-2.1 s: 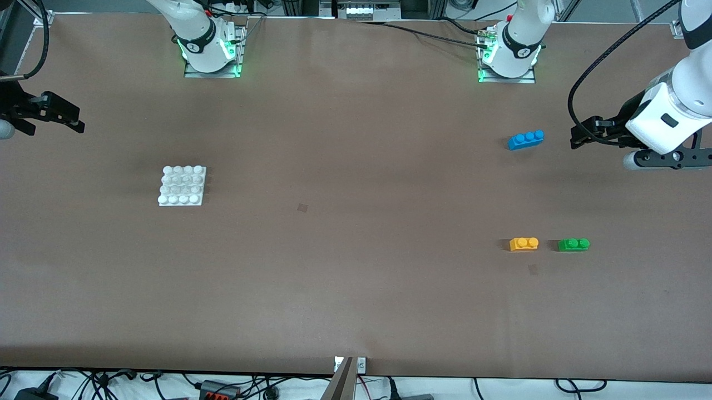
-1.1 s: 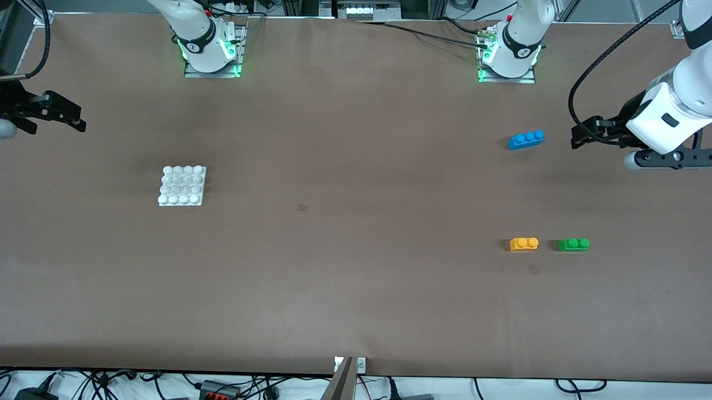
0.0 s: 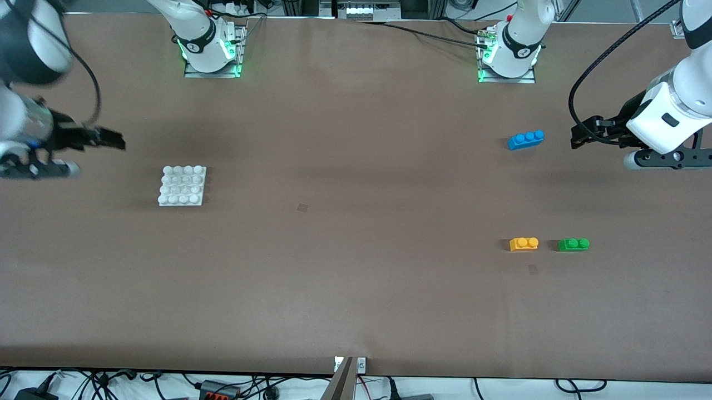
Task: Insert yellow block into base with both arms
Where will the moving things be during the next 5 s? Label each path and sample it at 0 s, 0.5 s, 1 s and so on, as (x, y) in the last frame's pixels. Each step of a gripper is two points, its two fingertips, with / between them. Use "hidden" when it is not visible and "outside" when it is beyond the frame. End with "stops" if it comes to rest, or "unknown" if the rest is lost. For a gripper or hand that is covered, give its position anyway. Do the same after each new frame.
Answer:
white studded base: (182, 186) (182, 186) (182, 186) (182, 186) (181, 186) (182, 187) (192, 187) (211, 188) (258, 190) (308, 189) (340, 187)
robot's left gripper: (573, 145)/(617, 144) (574, 145)/(618, 144) (575, 145)/(619, 144) (575, 145)/(619, 144) (575, 145)/(619, 144) (574, 146)/(618, 147) (559, 189)/(596, 189) (533, 219)/(565, 219) (526, 232)/(559, 232) (520, 241)/(552, 240) (519, 243)/(550, 244)
robot's right gripper: (85, 148)/(123, 147) (123, 178)/(155, 178) (144, 181)/(172, 182) (152, 183)/(178, 182) (160, 185)/(179, 185) (162, 186)/(178, 185) (165, 187)/(181, 186) (191, 191)/(207, 189) (235, 193)/(251, 191) (293, 190)/(311, 189) (328, 187)/(346, 187)

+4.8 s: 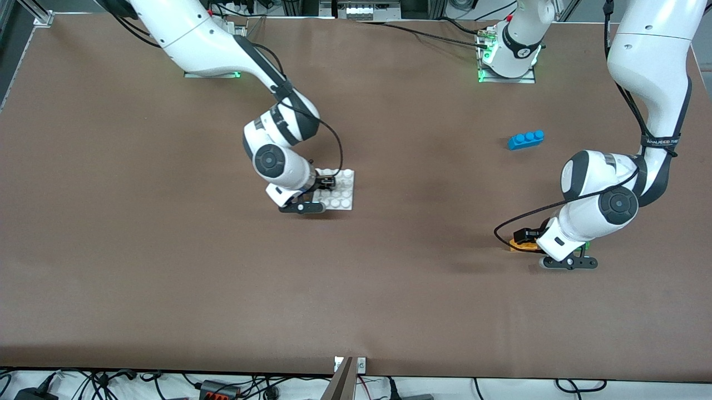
white studded base: (333, 189) (347, 186) (362, 183) (370, 181) stops
yellow block: (524, 243) (524, 243) (523, 243) (523, 244) (522, 245) (522, 246) hidden hidden (377, 168) stops
robot's left gripper: (519, 242)/(550, 242) (516, 245)/(547, 246) (513, 246)/(544, 247) (508, 243)/(537, 244) (510, 244)/(532, 245) (511, 244)/(532, 246) (451, 219)/(473, 223) (380, 179)/(402, 183) (365, 174)/(387, 177) (362, 175)/(383, 177) (360, 173)/(381, 174)
robot's right gripper: (313, 188)/(330, 188) (341, 185)/(359, 184) (347, 179)/(375, 176) (311, 183)/(343, 181) (221, 159)/(260, 160) (123, 144)/(165, 142) (69, 118)/(110, 118) (36, 123)/(80, 118) stops

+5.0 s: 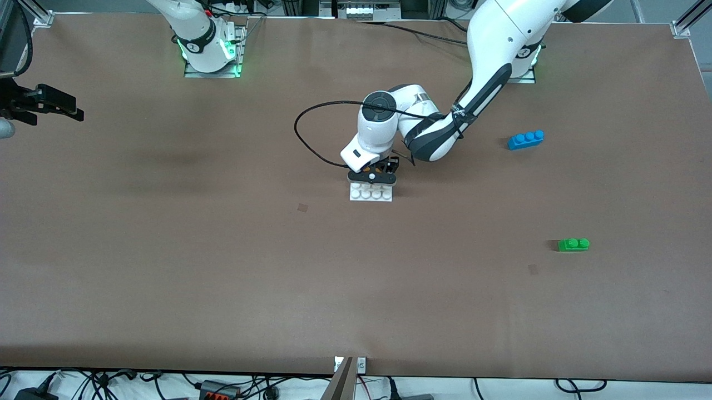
robot's left gripper: (360, 173)/(381, 174) (362, 174)/(382, 175) (362, 175)/(383, 175) (363, 174)/(383, 175) (362, 172)/(383, 172) (362, 170)/(382, 170) (362, 170)/(382, 171) (363, 170)/(383, 170) (363, 176)/(392, 175) (422, 186)/(456, 186) (523, 194)/(559, 189)

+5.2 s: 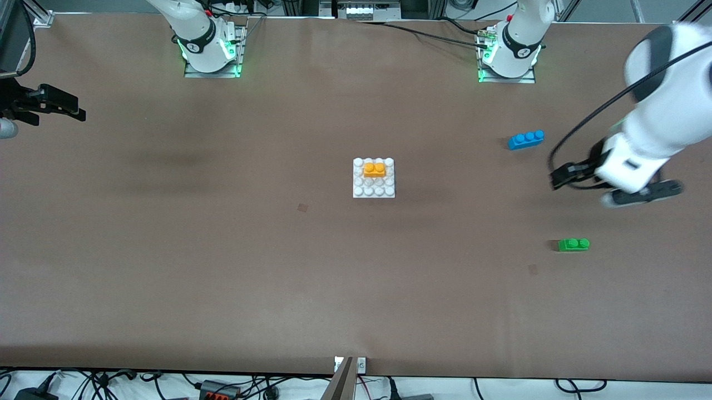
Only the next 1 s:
robot's left gripper: (553, 187)/(591, 180) (579, 159)/(621, 152) (563, 152)/(606, 146)

